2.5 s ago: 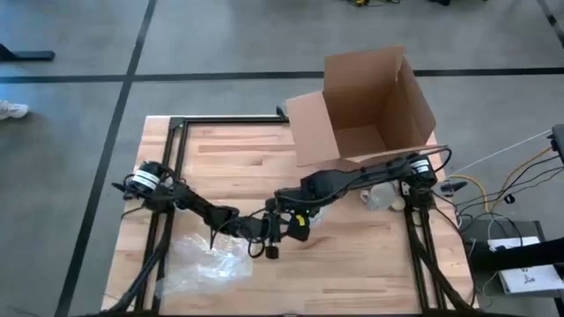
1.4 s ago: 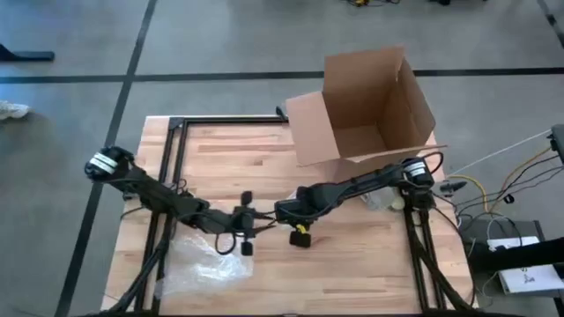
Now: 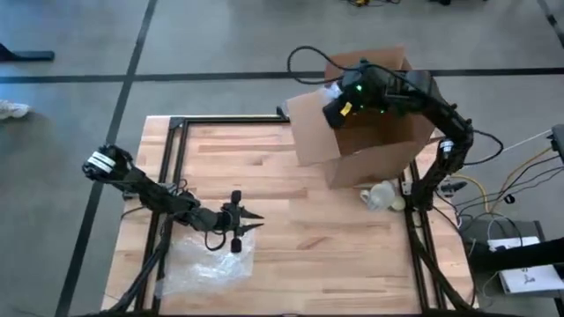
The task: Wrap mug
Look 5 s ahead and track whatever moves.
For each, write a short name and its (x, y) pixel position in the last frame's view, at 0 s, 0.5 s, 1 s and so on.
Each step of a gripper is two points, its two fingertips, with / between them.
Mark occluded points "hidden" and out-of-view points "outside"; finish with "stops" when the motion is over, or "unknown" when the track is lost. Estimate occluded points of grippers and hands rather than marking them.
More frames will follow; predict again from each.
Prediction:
cardboard box: (363, 116) (356, 120) (349, 123) (333, 148) (317, 173) (313, 175) (312, 173) (312, 173) (313, 171) stops
bubble-wrapped bundle: (334, 95) (344, 121) (353, 146) (323, 151) (293, 156) (311, 159) hidden (322, 171) stops
left gripper: (264, 217)/(264, 224) (265, 217)/(265, 222) (266, 216)/(266, 221) (264, 213)/(264, 219) (263, 210)/(261, 217) (263, 208)/(261, 217) (262, 203)/(260, 214) (261, 199)/(259, 208) stops
right gripper: (340, 89)/(332, 102) (347, 113)/(340, 127) (354, 137)/(347, 151) (326, 142)/(321, 157) (298, 148)/(294, 163) (311, 154)/(308, 169) (320, 160)/(316, 175) (321, 159)/(316, 178) (320, 156)/(315, 177) (318, 152)/(314, 173) (312, 201)/(309, 218)

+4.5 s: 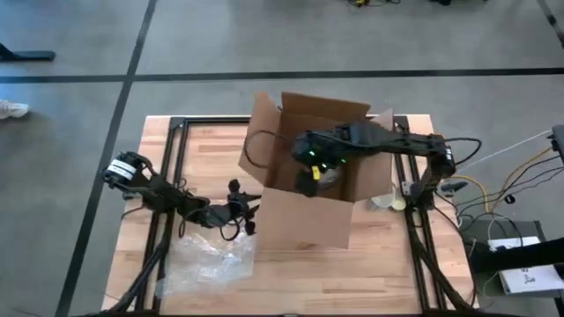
cardboard box: (316, 167) (316, 167) (315, 155) (315, 131) (316, 123) (316, 127) stops
bubble-wrapped bundle: (322, 172) (322, 172) (321, 166) (321, 150) (322, 143) stops
left gripper: (263, 196)/(260, 205) (262, 198)/(261, 206) (263, 208)/(263, 215) (265, 221)/(266, 227) (265, 229)/(266, 235) (266, 235)/(266, 241) (266, 242)/(266, 249) (262, 254)/(263, 262) (254, 264)/(256, 274) (242, 265)/(242, 277) (244, 259)/(243, 265)
right gripper: (318, 152)/(314, 173) (312, 201)/(309, 218) (311, 213)/(306, 226) (298, 203)/(295, 215) (295, 211)/(292, 222) (303, 230)/(300, 240) (309, 247)/(306, 256) (304, 253)/(301, 262) (300, 256)/(298, 265) stops

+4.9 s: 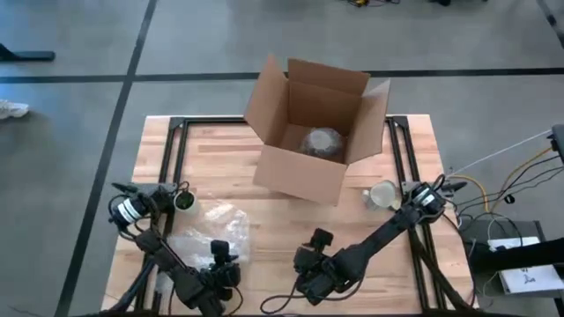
clear bubble wrap sheet: (205, 247) (234, 250) (245, 246) (237, 245) (230, 243) (229, 244) (247, 254) (246, 254) (245, 245) (257, 238) (259, 237)
left gripper: (239, 256)/(239, 262) (264, 270)/(262, 274) (271, 255)/(269, 262) (256, 250)/(256, 255) (248, 250)/(249, 255) (245, 255)/(245, 259) (236, 255)/(236, 259) (241, 241)/(242, 247) (239, 223)/(243, 233) (228, 236)/(232, 249) (231, 242)/(233, 252)
right gripper: (300, 255)/(297, 264) (298, 254)/(295, 263) (292, 256)/(290, 269) (272, 249)/(264, 266) (263, 248)/(255, 262) (276, 254)/(275, 261) (314, 254)/(315, 259) (300, 267)/(300, 271) (262, 262)/(262, 267) (289, 262)/(289, 269) (292, 265)/(291, 271)

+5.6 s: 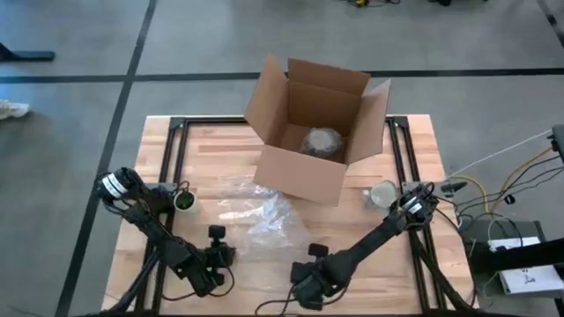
clear bubble wrap sheet: (261, 237) (265, 239) (270, 239) (280, 236) (297, 241) (293, 246) (281, 255) (269, 264) (264, 264) stops
left gripper: (235, 249)/(235, 256) (243, 256)/(242, 261) (252, 231)/(250, 235) (257, 175)/(257, 180) (257, 182)/(258, 187) (245, 219)/(245, 224) (247, 233)/(246, 237) (249, 247)/(247, 250) (233, 279)/(234, 289) (239, 287)/(238, 303) (248, 287)/(246, 297)
right gripper: (295, 269)/(294, 274) (288, 274)/(287, 280) (286, 274)/(286, 280) (292, 275)/(291, 280) (296, 280)/(295, 285) (285, 264)/(283, 270) (272, 273)/(271, 279) (260, 283)/(259, 288) (257, 273)/(256, 278) (255, 268)/(254, 273) (266, 274)/(265, 279)

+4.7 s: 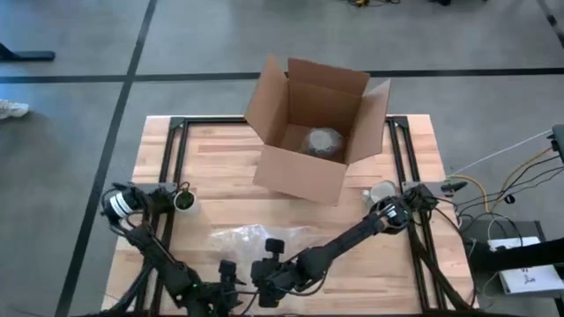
clear bubble wrap sheet: (263, 264) (263, 263) (275, 256) (280, 247) (285, 248) stops
left gripper: (247, 284)/(243, 302) (249, 289)/(248, 293) (245, 265)/(243, 269) (233, 221)/(233, 226) (228, 219)/(231, 232) (229, 220)/(232, 235) stops
right gripper: (255, 268)/(254, 273) (273, 278)/(272, 284) (279, 284)/(278, 290) (299, 290)/(298, 295) (308, 280)/(306, 289) (313, 262)/(309, 276) (341, 241)/(336, 255) (366, 219)/(359, 234) (375, 200)/(367, 215) (374, 194)/(368, 208) (368, 199)/(365, 209)

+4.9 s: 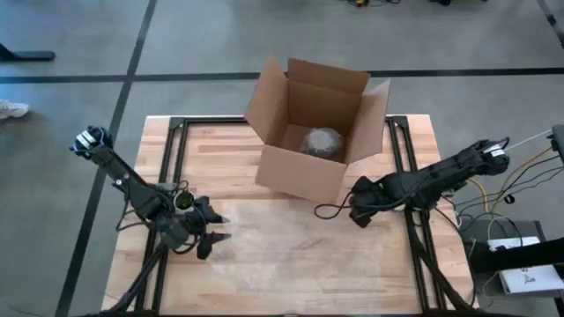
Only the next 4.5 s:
blue and white patterned mug: hidden hidden (327, 236) (305, 240) (288, 240) (283, 244) (278, 248) (274, 252) (271, 252) (268, 252)
left gripper: (229, 220)/(232, 236) (235, 226)/(237, 242) (240, 231)/(243, 249) (243, 233)/(244, 250) (239, 229)/(240, 245) (235, 225)/(237, 238) (237, 230)/(239, 241) (240, 236)/(239, 240) (246, 239)/(246, 242) (246, 235)/(245, 238)
right gripper: (371, 195)/(368, 205) (354, 216)/(351, 224) (337, 236)/(333, 244) (313, 247)/(308, 254) (295, 250)/(290, 256) (290, 253)/(284, 260) (289, 262)/(280, 273) (296, 267)/(290, 279) (287, 259)/(283, 267) (285, 260)/(282, 267)

